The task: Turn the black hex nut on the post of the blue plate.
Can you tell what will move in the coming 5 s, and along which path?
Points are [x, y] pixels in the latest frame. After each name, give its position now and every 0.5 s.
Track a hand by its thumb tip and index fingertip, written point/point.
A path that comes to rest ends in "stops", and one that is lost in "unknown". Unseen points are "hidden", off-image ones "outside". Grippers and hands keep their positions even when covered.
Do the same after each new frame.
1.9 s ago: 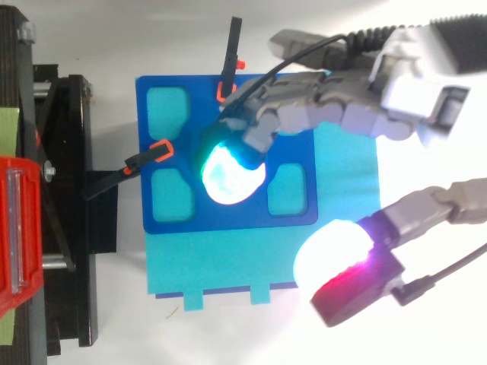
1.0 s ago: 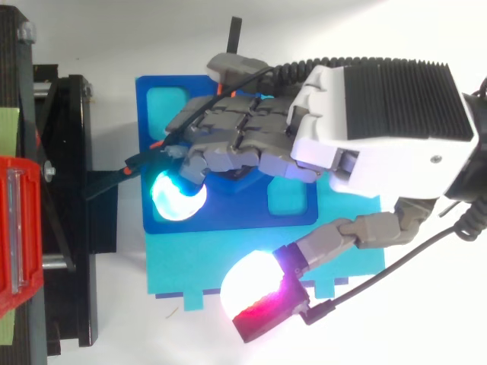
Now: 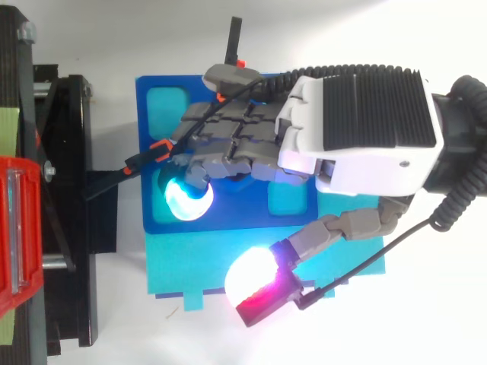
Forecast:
five-fingered robot hand: [237, 291]/[188, 207] [243, 273]/[191, 192] [250, 251]/[193, 173] [260, 222]/[196, 146] [274, 194]/[207, 123] [280, 176]/[212, 106] [245, 229]/[177, 147] [212, 292]/[152, 202] [222, 298]/[170, 212] [232, 284]/[181, 203] [243, 260]/[186, 187]

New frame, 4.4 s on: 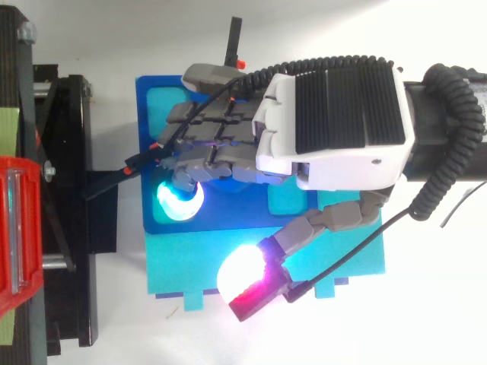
five-fingered robot hand: [230, 289]/[180, 207] [241, 265]/[185, 190] [253, 241]/[190, 173] [266, 210]/[201, 147] [279, 178]/[213, 118] [273, 179]/[206, 116] [239, 232]/[169, 154] [225, 286]/[164, 202] [236, 284]/[181, 206] [246, 262]/[190, 190] [253, 244]/[191, 179]

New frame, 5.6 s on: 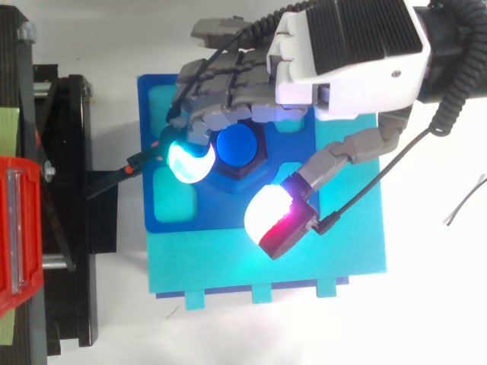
five-fingered robot hand: [257, 229]/[191, 169] [265, 209]/[194, 151] [279, 182]/[204, 124] [291, 153]/[217, 99] [277, 174]/[197, 112] [266, 199]/[189, 132] [257, 220]/[186, 152] [253, 234]/[185, 165] [264, 213]/[193, 147] [276, 193]/[201, 130] [288, 171]/[210, 112]

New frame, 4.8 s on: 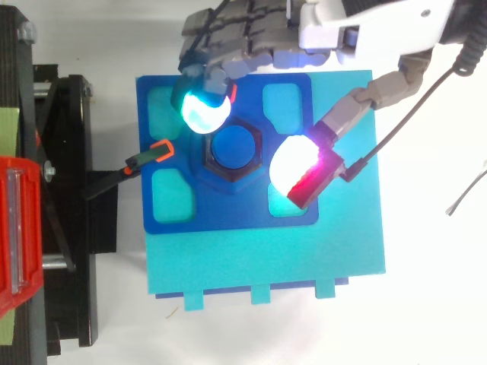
five-fingered robot hand: [283, 180]/[205, 119] [295, 158]/[216, 101] [287, 163]/[205, 101] [249, 214]/[174, 142] [237, 254]/[169, 178] [239, 264]/[176, 189] [242, 261]/[181, 188] [247, 247]/[184, 176] [252, 230]/[186, 161] [262, 211]/[190, 146] [273, 190]/[197, 128]

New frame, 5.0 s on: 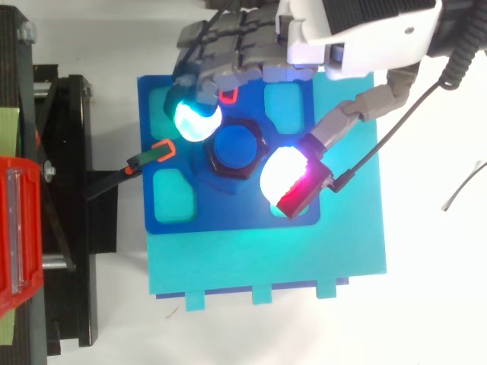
five-fingered robot hand: [273, 190]/[197, 128] [278, 174]/[204, 114] [266, 194]/[188, 129] [252, 230]/[179, 159] [238, 266]/[170, 189] [232, 283]/[168, 204] [238, 272]/[177, 196] [244, 259]/[183, 185] [245, 249]/[183, 176] [247, 243]/[182, 170] [253, 229]/[185, 160]

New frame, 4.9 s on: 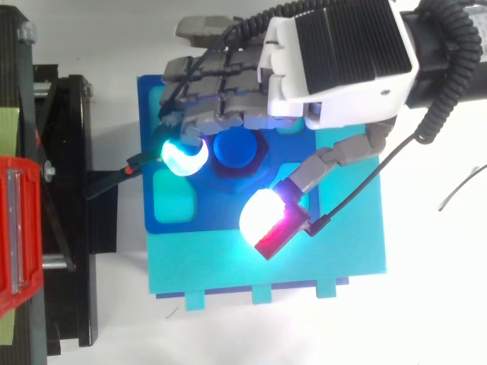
five-fingered robot hand: [253, 232]/[185, 162] [255, 220]/[186, 150] [259, 207]/[189, 139] [256, 204]/[185, 136] [248, 218]/[176, 145] [239, 239]/[167, 164] [244, 234]/[172, 172] [250, 230]/[176, 179] [253, 226]/[179, 182] [250, 223]/[180, 179] [248, 220]/[182, 176]

